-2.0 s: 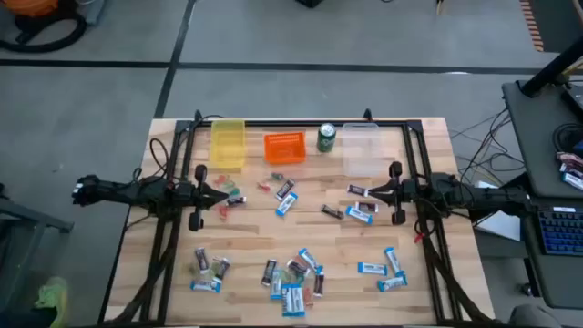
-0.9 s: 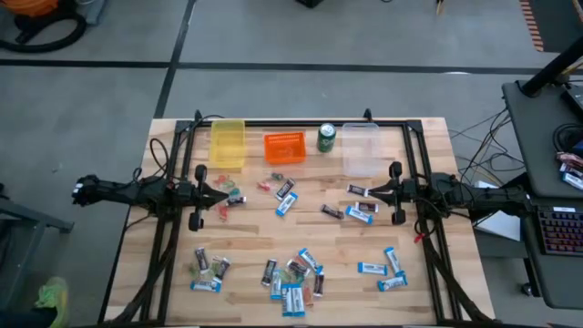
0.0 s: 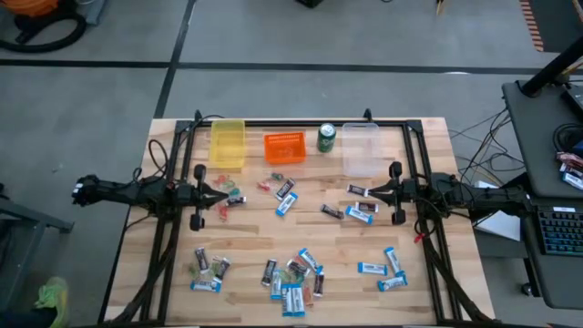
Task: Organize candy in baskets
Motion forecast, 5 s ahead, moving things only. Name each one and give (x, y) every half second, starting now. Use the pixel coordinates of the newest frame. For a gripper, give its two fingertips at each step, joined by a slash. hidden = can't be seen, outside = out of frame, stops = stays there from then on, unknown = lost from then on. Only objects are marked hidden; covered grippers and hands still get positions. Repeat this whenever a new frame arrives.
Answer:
robot's left gripper: (229, 197)/(229, 197) (218, 187)/(218, 187) (227, 191)/(227, 191) (245, 196)/(245, 196) (224, 219)/(224, 219) (213, 224)/(214, 226) (216, 211)/(224, 219) (221, 211)/(229, 218) (224, 214)/(228, 217) (238, 215)/(238, 215) (243, 165)/(243, 165)
robot's right gripper: (366, 195)/(366, 194) (366, 190)/(366, 190) (366, 190)/(366, 189) (365, 187)/(365, 186) (365, 185)/(365, 184) (367, 183)/(367, 183) (363, 180)/(364, 179) (359, 180)/(359, 180) stops

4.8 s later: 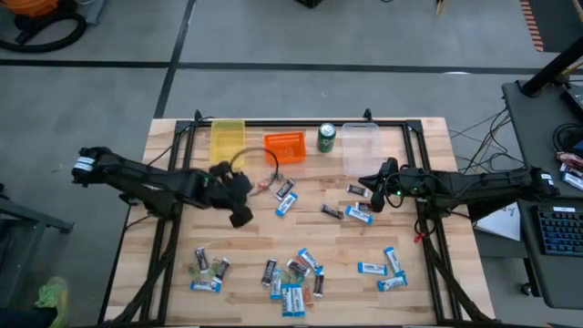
robot's left gripper: (249, 188)/(249, 188) (223, 142)/(223, 142) (227, 138)/(230, 140) (239, 146)/(243, 150) (269, 182)/(270, 186) (270, 197)/(270, 202) (260, 200)/(260, 205) (259, 202)/(259, 206) (261, 202)/(261, 207) (263, 204)/(263, 208) (269, 205)/(269, 209)
robot's right gripper: (359, 181)/(359, 180) (357, 182)/(358, 181) (354, 184)/(355, 182) (349, 180)/(351, 176) (343, 186)/(344, 183) (332, 195)/(333, 192) (330, 205)/(330, 201) (332, 215)/(333, 207) (332, 217)/(332, 211) (329, 212)/(329, 211) (331, 182)/(331, 181)

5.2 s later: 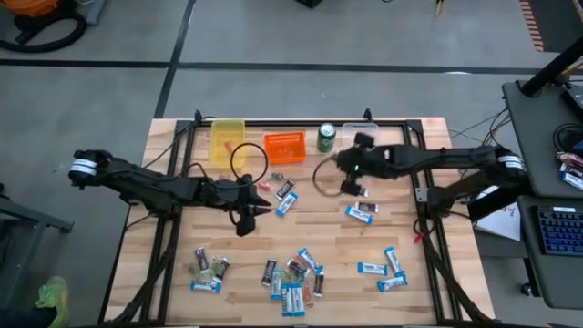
blue and white snack bar: (287, 203) (287, 203) (287, 203) (287, 203) (289, 203) (285, 189) (281, 175) (278, 160) (280, 144) stops
robot's left gripper: (271, 206)/(271, 210) (275, 203)/(276, 210) (280, 200)/(283, 210) (282, 198)/(285, 208) (283, 202)/(286, 209) (283, 208)/(283, 209) (283, 200)/(283, 200) (273, 157)/(273, 157) (279, 142)/(279, 142) stops
robot's right gripper: (343, 161)/(343, 160) (357, 142)/(360, 137) (346, 152)/(349, 148) (343, 158)/(345, 154) (341, 161)/(343, 157) (338, 160)/(339, 157) (335, 167)/(336, 164) (333, 173)/(334, 170) stops

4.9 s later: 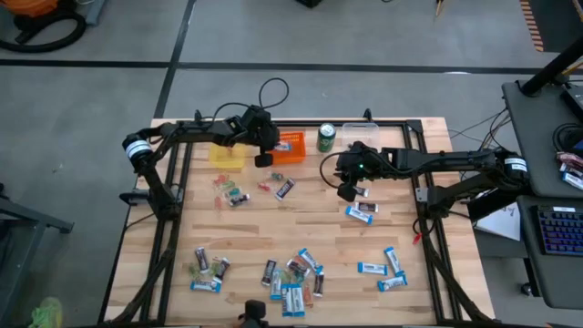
brown and silver chocolate bar: (239, 200) (239, 200) (239, 200) hidden hidden hidden hidden hidden (285, 187) (298, 188) (310, 190)
robot's left gripper: (279, 141)/(279, 144) (277, 140)/(277, 145) (277, 166)/(277, 170) (253, 201)/(253, 205) (241, 190)/(245, 200) (243, 194)/(246, 203) (242, 196)/(245, 202) (249, 198)/(249, 198) (285, 196)/(285, 197) (301, 191)/(301, 191) (313, 191)/(313, 192)
robot's right gripper: (334, 174)/(335, 171) (334, 174)/(335, 171) (333, 177)/(335, 174) (333, 181)/(333, 178) (331, 181)/(332, 178) (331, 181)/(332, 178) (331, 181)/(332, 178) (331, 181)/(332, 178) (319, 187)/(320, 184) (305, 196)/(306, 186) (302, 199)/(303, 187)

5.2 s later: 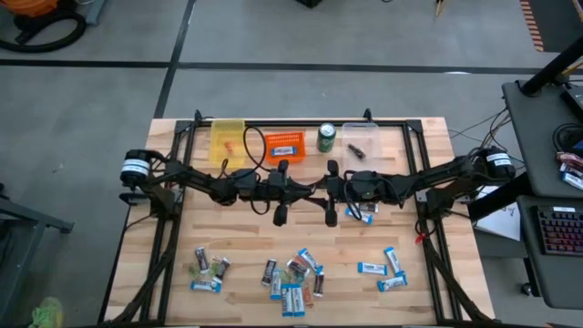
robot's left gripper: (313, 192)/(313, 192) (311, 190)/(311, 196) (284, 199)/(284, 207) (281, 219)/(280, 227) (279, 231)/(277, 239) (280, 245)/(276, 260) (286, 253)/(281, 268) (282, 260)/(278, 274) (281, 261)/(277, 274) (280, 264)/(278, 273) (279, 268)/(278, 269)
robot's right gripper: (303, 197)/(303, 189) (306, 194)/(306, 193) (345, 150)/(346, 150) (355, 145)/(359, 142) (350, 147)/(359, 141) (348, 150)/(357, 144) stops

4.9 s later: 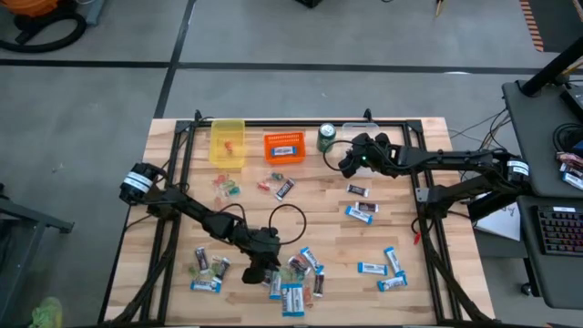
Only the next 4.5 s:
green wrapped candy: (285, 273) (282, 269) (272, 244) hidden hidden hidden hidden (229, 146) stops
robot's left gripper: (279, 268)/(278, 270) (277, 263)/(277, 263) (265, 227)/(265, 227) (222, 150)/(222, 150) (225, 134)/(225, 134) (233, 144)/(233, 144) (260, 170)/(260, 170) (271, 192)/(271, 192) (275, 194)/(275, 194) (281, 196)/(281, 196)
robot's right gripper: (347, 152)/(355, 146) (347, 152)/(355, 146) (346, 152)/(355, 146) (346, 152)/(355, 146) (346, 151)/(355, 145) (343, 156)/(351, 150) (335, 186)/(339, 178) (351, 212)/(357, 205) (359, 220)/(366, 212) (361, 219)/(363, 216)

